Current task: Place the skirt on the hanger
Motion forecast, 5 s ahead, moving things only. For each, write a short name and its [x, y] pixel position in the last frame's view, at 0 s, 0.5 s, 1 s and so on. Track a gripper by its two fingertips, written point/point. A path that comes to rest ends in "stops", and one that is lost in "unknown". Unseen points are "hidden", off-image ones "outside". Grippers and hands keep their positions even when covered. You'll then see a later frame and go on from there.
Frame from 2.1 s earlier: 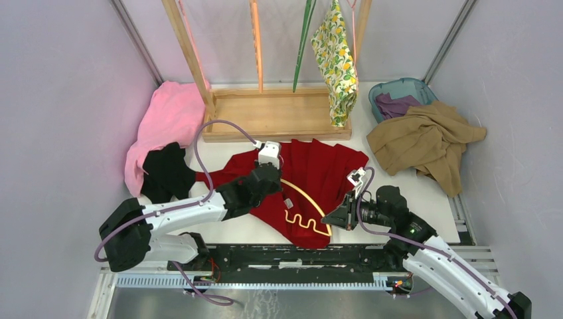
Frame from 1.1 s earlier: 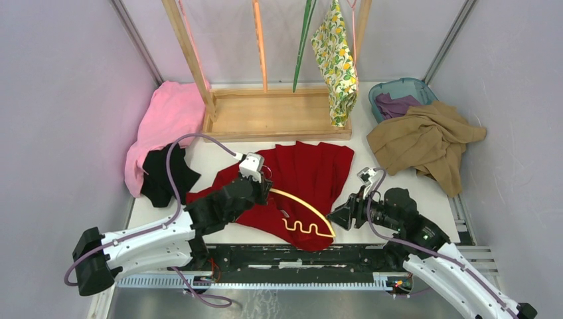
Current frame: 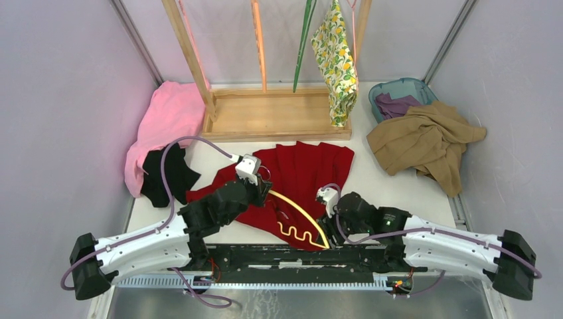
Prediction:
red skirt: [284, 189] [284, 189] [284, 189] [285, 189] [285, 189] [286, 188] [287, 187] [287, 186] [285, 184] [280, 183] [274, 182]
yellow hanger: [263, 206] [261, 207] [261, 207] [260, 208] [260, 207] [262, 201] [262, 195] [259, 194] [258, 193] [256, 188] [253, 184]
robot's left gripper: [271, 182]/[271, 182] [271, 182]/[271, 182] [271, 181]/[271, 181] [270, 182]/[270, 182] [270, 182]/[270, 182] [269, 176]/[269, 176] [269, 167]/[269, 167] [267, 168]/[267, 168] [267, 168]/[267, 168] [263, 164]/[263, 164] [261, 162]/[261, 162]
robot's right gripper: [316, 243]/[323, 235] [313, 236]/[325, 223] [311, 242]/[322, 228] [310, 242]/[321, 227] [318, 229]/[318, 229] [322, 225]/[322, 225] [322, 225]/[322, 225] [321, 221]/[321, 221] [322, 221]/[322, 221] [319, 215]/[319, 215] [323, 204]/[323, 204]

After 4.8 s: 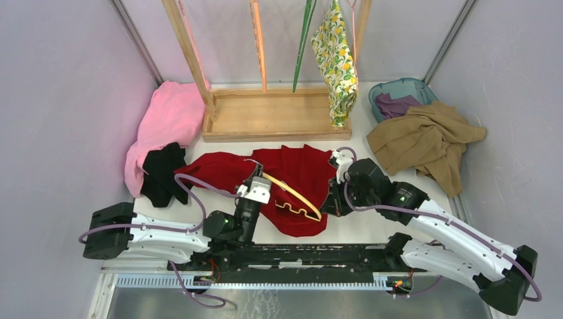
red skirt: [276, 182] [271, 181] [269, 180] [267, 178] [268, 181] [272, 185] [279, 197] [283, 208] stops
yellow hanger: [254, 186] [252, 182] [251, 182] [250, 181] [256, 181] [266, 181] [276, 192] [281, 205] [280, 208] stops
robot's left gripper: [262, 163]/[262, 163] [261, 159]/[261, 159] [260, 158]/[260, 158] [259, 157]/[259, 157] [265, 159]/[265, 159] [281, 165]/[281, 165] [284, 171]/[284, 171] [288, 188]/[288, 188] [284, 191]/[284, 191] [280, 190]/[280, 190] [280, 190]/[280, 190]
robot's right gripper: [321, 209]/[321, 209] [323, 206]/[323, 206] [319, 209]/[319, 209] [317, 209]/[317, 209] [322, 207]/[322, 207] [312, 185]/[312, 185] [305, 188]/[305, 188] [305, 206]/[305, 206] [299, 207]/[299, 207] [290, 208]/[293, 206] [285, 212]/[289, 207]

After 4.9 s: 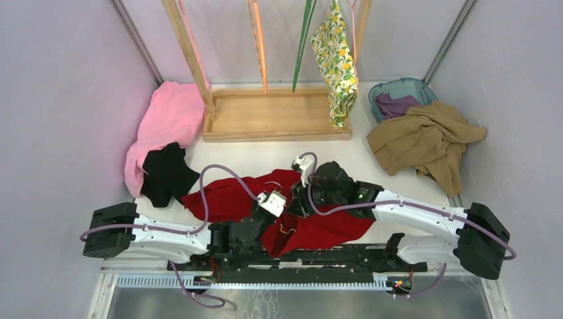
red skirt: [281, 211] [283, 210] [286, 209] [291, 209] [295, 213] [300, 213] [303, 213] [307, 214] [311, 217] [315, 216] [319, 214]
yellow hanger: [276, 209] [277, 208] [278, 207] [283, 205] [286, 210] [289, 208] [292, 206] [296, 208] [300, 213] [303, 213] [305, 210]
robot's left gripper: [280, 190]/[280, 190] [279, 191]/[281, 191] [276, 190]/[280, 192] [272, 186]/[281, 193] [266, 179]/[290, 194] [265, 183]/[287, 200] [250, 191]/[272, 201] [234, 182]/[260, 185] [259, 186]/[281, 195] [256, 181]/[279, 190] [269, 168]/[285, 178]
robot's right gripper: [286, 211]/[289, 207] [287, 211]/[287, 211] [293, 210]/[293, 210] [297, 208]/[297, 208] [298, 214]/[298, 214] [299, 212]/[299, 212] [304, 206]/[304, 206] [308, 212]/[308, 212] [313, 218]/[313, 218] [314, 219]/[314, 219] [317, 223]/[317, 223]

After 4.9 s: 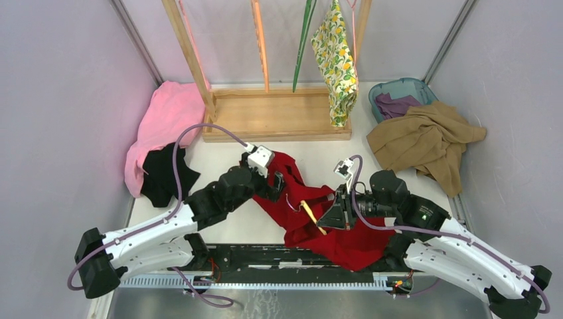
red skirt: [319, 214] [316, 211] [312, 207] [309, 204] [311, 201] [313, 198] [314, 196] [315, 197] [313, 197] stops
yellow hanger: [305, 211] [303, 202] [300, 193] [297, 184] [299, 179] [300, 174] [299, 172] [297, 177] [304, 177] [307, 174] [308, 172]
robot's left gripper: [266, 168]/[285, 180] [276, 168]/[279, 171] [263, 151]/[279, 159] [248, 155]/[269, 162] [253, 158]/[271, 165] [262, 159]/[275, 166] [267, 154]/[267, 154] [258, 150]/[258, 150] [259, 153]/[259, 153] [257, 156]/[257, 156] [255, 157]/[255, 157]
robot's right gripper: [317, 223]/[317, 223] [319, 225]/[319, 225] [320, 225]/[320, 225] [317, 191]/[317, 191] [321, 185]/[321, 185] [322, 185]/[322, 185] [324, 187]/[324, 187] [326, 193]/[326, 193] [332, 198]/[335, 197] [331, 193]/[341, 189] [315, 179]/[323, 175]

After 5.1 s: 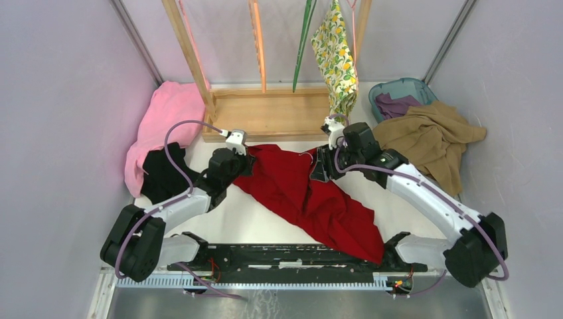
red skirt: [309, 197] [309, 197] [309, 197] [309, 196] [310, 196] [311, 188] [315, 178] [332, 164] [340, 148] [328, 132] [318, 135]
yellow hanger: [308, 172] [308, 172] [308, 172] [308, 171] [309, 168] [311, 160] [314, 149] [326, 124] [333, 97] [327, 84] [323, 92]
robot's left gripper: [254, 157]/[254, 157] [254, 158]/[254, 158] [255, 158]/[255, 158] [254, 156]/[254, 156] [250, 149]/[250, 149] [247, 145]/[249, 145] [239, 139]/[244, 139] [237, 139]/[242, 139] [235, 140]/[240, 140] stops
robot's right gripper: [311, 176]/[318, 173] [311, 188]/[318, 185] [307, 189]/[316, 186] [309, 184]/[311, 183] [320, 182]/[321, 181] [325, 179]/[327, 178] [326, 159]/[328, 158] [341, 136]/[343, 135] [349, 111]/[352, 111] [337, 74]/[339, 74] [325, 56]/[325, 56]

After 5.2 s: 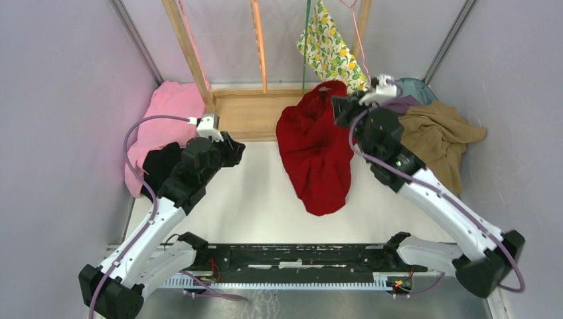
red skirt: [316, 146] [327, 165] [331, 167] [332, 167] stops
yellow hanger: [324, 107] [338, 151] [342, 159] hidden hidden hidden [349, 151] stops
robot's left gripper: [239, 145]/[244, 145] [258, 157]/[262, 158] [303, 172]/[308, 174] [324, 171]/[328, 172] [319, 160]/[321, 160] [311, 152]/[314, 153] [327, 165]/[330, 166] [337, 147]/[339, 148] [344, 126]/[346, 127] [342, 138]/[344, 139] [348, 144]/[350, 145]
robot's right gripper: [335, 96]/[335, 96] [349, 158]/[349, 158] [353, 171]/[363, 173] [342, 164]/[353, 163] [334, 174]/[343, 173] [345, 158]/[355, 159] [348, 137]/[357, 140] [366, 134]/[376, 138] [363, 141]/[370, 144] [350, 154]/[355, 155] [358, 171]/[367, 173]

